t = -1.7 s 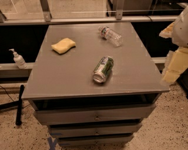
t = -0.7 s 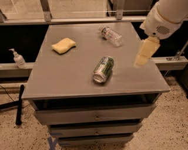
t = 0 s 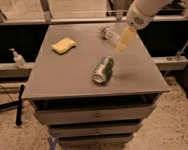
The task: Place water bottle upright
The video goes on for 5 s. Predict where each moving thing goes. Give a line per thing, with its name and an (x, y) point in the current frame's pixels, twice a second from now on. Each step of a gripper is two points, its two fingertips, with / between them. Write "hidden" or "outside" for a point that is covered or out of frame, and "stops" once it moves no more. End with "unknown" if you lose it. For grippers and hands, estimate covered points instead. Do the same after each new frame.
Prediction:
robot gripper with yellow fingers: (118, 51)/(128, 20) (114, 47)/(125, 18) (108, 42)/(122, 17) (101, 37)/(119, 16) (93, 32)/(116, 16) (92, 34)/(115, 21) (94, 36)/(118, 24) (95, 38)/(119, 26) (94, 39)/(117, 28) (93, 40)/(115, 30) (93, 41)/(109, 32)

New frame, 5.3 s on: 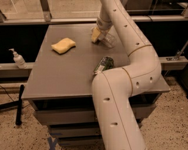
clear plastic water bottle: (104, 37) (105, 35) (107, 30) (113, 21) (120, 13) (124, 13) (128, 14) (123, 14) (119, 16) (115, 19) (110, 21)
robot gripper with yellow fingers: (94, 41)/(104, 34) (96, 39)/(103, 33) (99, 35)/(106, 28) (104, 25)/(112, 19) (110, 15)/(117, 11) (113, 16)/(121, 11) (117, 17)/(124, 12) (112, 18)/(120, 12) (108, 19)/(116, 14) (104, 22)/(112, 16) (99, 24)/(107, 18)

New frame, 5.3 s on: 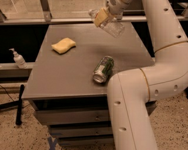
clear plastic water bottle: (107, 23) (108, 23) (109, 22) (112, 24) (113, 27) (116, 26) (119, 25) (124, 22) (129, 20) (133, 18) (138, 18)
robot gripper with yellow fingers: (96, 26)/(104, 20) (97, 25)/(105, 19) (98, 25)/(106, 19) (100, 27)/(108, 21) (100, 28)/(109, 22) (102, 26)/(111, 20) (106, 23)/(115, 18) (110, 18)/(119, 15) (115, 15)/(124, 12) (121, 13)/(129, 10) (126, 11)/(133, 9)

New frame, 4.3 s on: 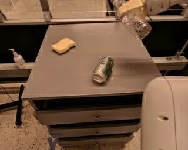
clear plastic water bottle: (132, 18) (137, 18) (132, 24) (131, 23) (131, 22) (131, 20) (133, 20) (134, 20) (130, 21) (131, 19) (132, 18)
robot gripper with yellow fingers: (119, 13)/(127, 11) (124, 11)/(132, 10) (122, 16)/(129, 14) (121, 15)/(128, 14) (121, 14)/(128, 13) (122, 14)/(129, 12) (125, 15)/(131, 13) (126, 16)/(132, 13) (124, 18)/(130, 14) (124, 17)/(131, 13) (126, 18)/(134, 11)

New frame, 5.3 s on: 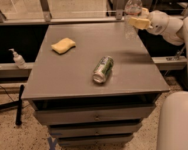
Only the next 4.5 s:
clear plastic water bottle: (132, 18) (137, 21) (137, 26) (137, 29) (137, 32) (137, 34) (138, 35) (138, 36) (139, 37) (140, 37)
robot gripper with yellow fingers: (127, 20)/(136, 11) (131, 23)/(141, 14) (131, 27)/(141, 19) (131, 30)/(141, 23) (132, 33)/(141, 25) (132, 35)/(141, 27) (132, 35)/(142, 28) (132, 37)/(143, 28) (136, 45)/(144, 28) (138, 47)/(143, 26)

